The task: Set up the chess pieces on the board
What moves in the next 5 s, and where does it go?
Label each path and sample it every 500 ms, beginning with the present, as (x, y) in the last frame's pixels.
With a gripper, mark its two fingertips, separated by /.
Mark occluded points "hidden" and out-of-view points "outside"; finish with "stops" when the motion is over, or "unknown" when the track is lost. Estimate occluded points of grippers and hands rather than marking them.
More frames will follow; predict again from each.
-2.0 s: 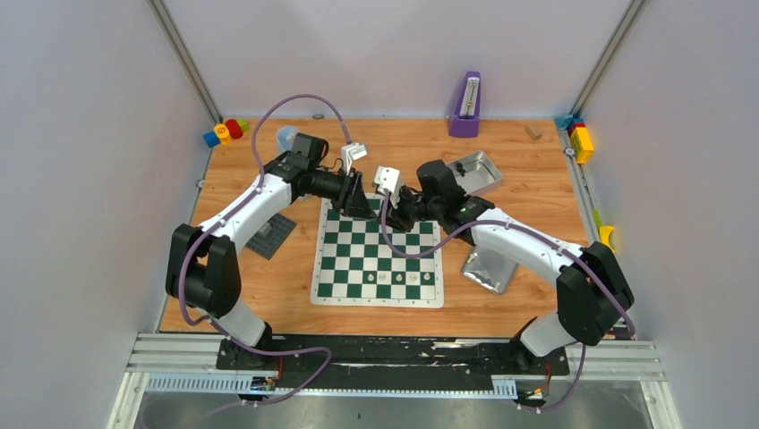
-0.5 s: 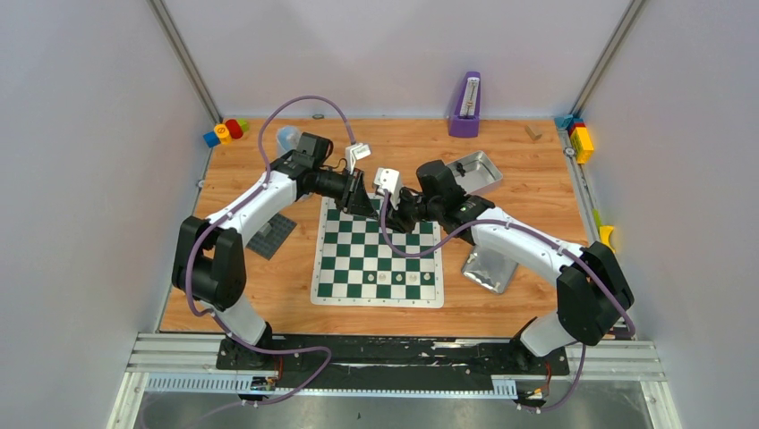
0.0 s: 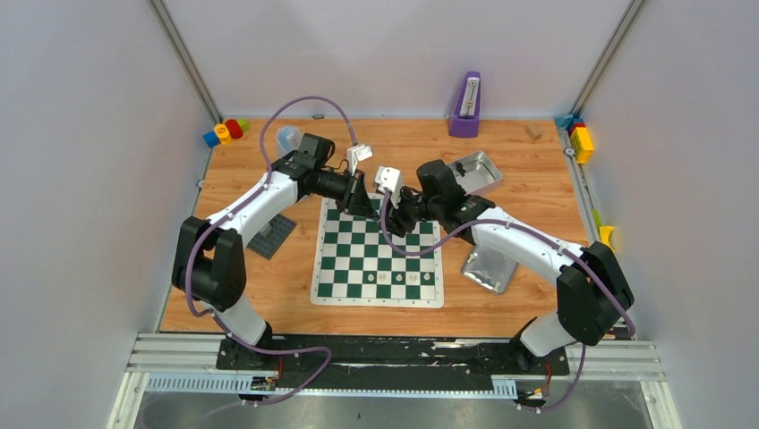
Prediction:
white chess piece: (379, 219) (371, 229) (371, 272) (371, 280) (370, 287) stops
robot's left gripper: (379, 218)/(379, 218) (366, 223)/(366, 223) (376, 268)/(376, 268) (375, 283)/(375, 283) (373, 286)/(373, 286) (372, 286)/(372, 286) (372, 277)/(371, 293) (372, 250)/(374, 281) (367, 241)/(371, 273) stops
robot's right gripper: (378, 226)/(382, 213) (403, 212)/(410, 194) (440, 208)/(450, 195) (440, 211)/(450, 198) (439, 215)/(448, 202) (439, 215)/(448, 202) (454, 215)/(464, 204) (505, 230)/(519, 225) (510, 251)/(521, 247) (511, 257)/(519, 254) (513, 258)/(516, 257)

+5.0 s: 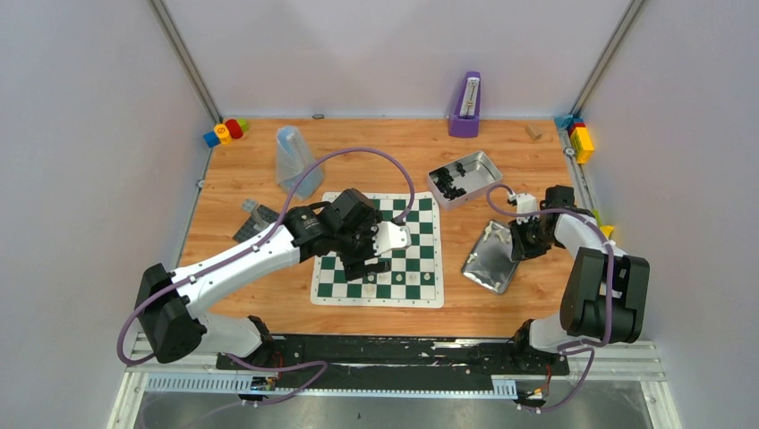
robot's left gripper: (367, 241)/(371, 273) (363, 237)/(368, 270) (315, 210)/(333, 237) (253, 209)/(283, 221) (247, 212)/(278, 221) (248, 211)/(279, 220) (250, 211)/(280, 220) (250, 211)/(280, 220) (250, 211)/(280, 220) (249, 209)/(280, 220) (258, 212)/(287, 223)
robot's right gripper: (513, 258)/(516, 257) (503, 249)/(505, 248) (424, 246)/(425, 244) (365, 265)/(365, 263) (359, 274)/(359, 272) (357, 277)/(357, 275) (358, 277)/(358, 275) (359, 283)/(359, 268) (358, 250)/(361, 227) (456, 222)/(470, 209) (483, 241)/(496, 235)

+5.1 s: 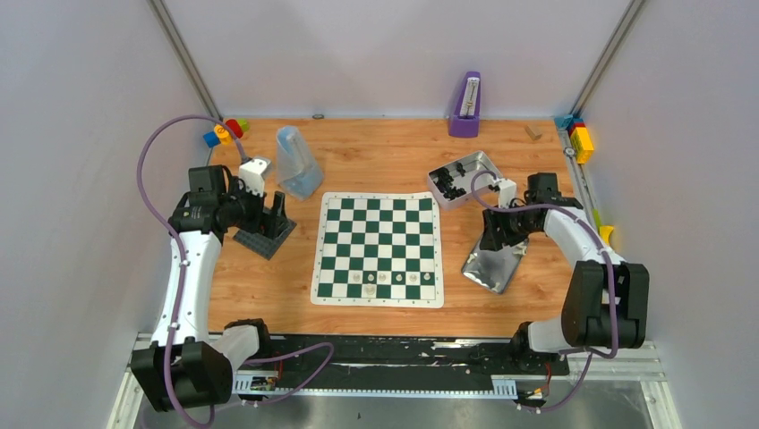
tall white chess piece: hidden hidden hidden (512, 237) (512, 237) (500, 237) (472, 232) (443, 230) (413, 236) (393, 241) (393, 241)
robot's left gripper: (260, 213)/(289, 224) (266, 214)/(293, 225) (267, 214)/(294, 226) (268, 213)/(294, 226) (268, 214)/(294, 226) (268, 214)/(294, 226) (274, 214)/(298, 229) (304, 209)/(319, 236) (359, 212)/(361, 246) (394, 221)/(386, 257) (398, 231)/(391, 256)
robot's right gripper: (481, 246)/(494, 241) (490, 253)/(501, 248) (501, 239)/(510, 235) (505, 238)/(513, 236) (507, 238)/(513, 237) (506, 237)/(512, 236) (497, 240)/(502, 238) (438, 242)/(439, 239) (401, 245)/(401, 242) (398, 249)/(397, 247) (398, 249)/(397, 248)

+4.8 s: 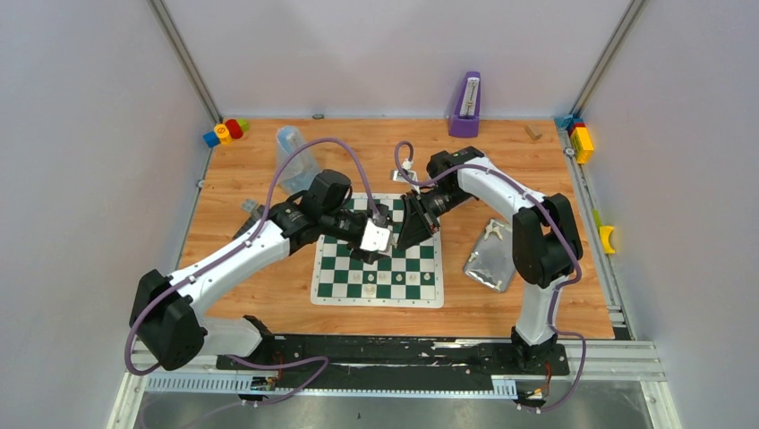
tall white chess piece: (393, 241) hidden hidden hidden (379, 251) (375, 251) (377, 252) stops
robot's left gripper: (398, 228)/(390, 257) (397, 233)/(391, 254) (396, 237)/(392, 249) (394, 240)/(392, 246) (377, 247)/(377, 254) stops
robot's right gripper: (398, 249)/(397, 248) (398, 250)/(397, 248) (399, 249)/(398, 248) (401, 245)/(401, 243) (410, 236)/(411, 227) (390, 250)/(391, 236) (389, 253)/(390, 238) (391, 256)/(391, 242) (385, 253)/(385, 246) stops

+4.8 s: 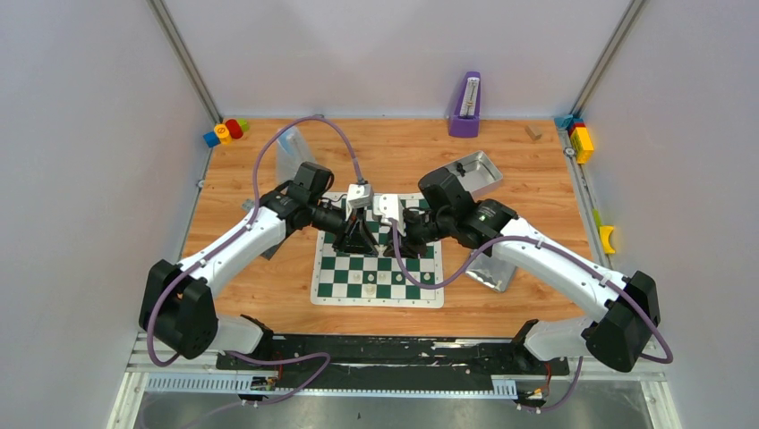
tall white chess piece: (382, 250) (383, 254) (384, 266) (382, 288) stops
robot's left gripper: (379, 250)/(378, 254) (378, 246)/(377, 258) (332, 209)/(344, 240) (297, 200)/(320, 226) (296, 200)/(319, 225) (296, 200)/(319, 225) (296, 200)/(319, 226) (296, 200)/(319, 226) (296, 200)/(319, 226) (298, 201)/(321, 227) (303, 204)/(324, 229)
robot's right gripper: (384, 255)/(384, 248) (386, 255)/(386, 251) (390, 274)/(390, 270) (386, 289)/(386, 286) (389, 290)/(389, 287) (389, 290)/(389, 287) (388, 290)/(388, 287) (387, 291)/(387, 287) (387, 293)/(387, 281) (437, 249)/(442, 239) (509, 244)/(519, 240)

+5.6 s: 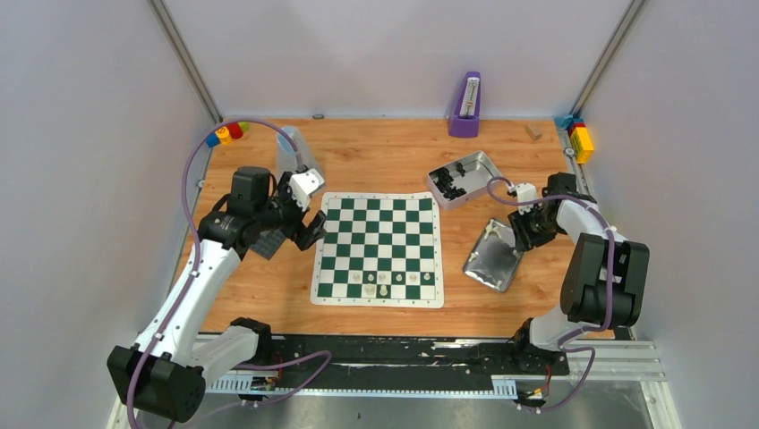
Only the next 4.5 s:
small white chess piece: (521, 250) (521, 250) (503, 246) (464, 238) hidden hidden hidden hidden hidden hidden
robot's left gripper: (305, 206)/(326, 232) (305, 206)/(326, 232) (306, 207)/(327, 232) (337, 210)/(351, 226) (366, 212)/(377, 212) (345, 204)/(363, 211) (323, 208)/(344, 222) stops
robot's right gripper: (518, 249)/(527, 244) (520, 248)/(525, 246) (514, 248)/(518, 246) (467, 236)/(469, 233) (411, 224)/(411, 223) (396, 223)/(400, 215) (391, 209)/(399, 200) (392, 210)/(398, 203) stops

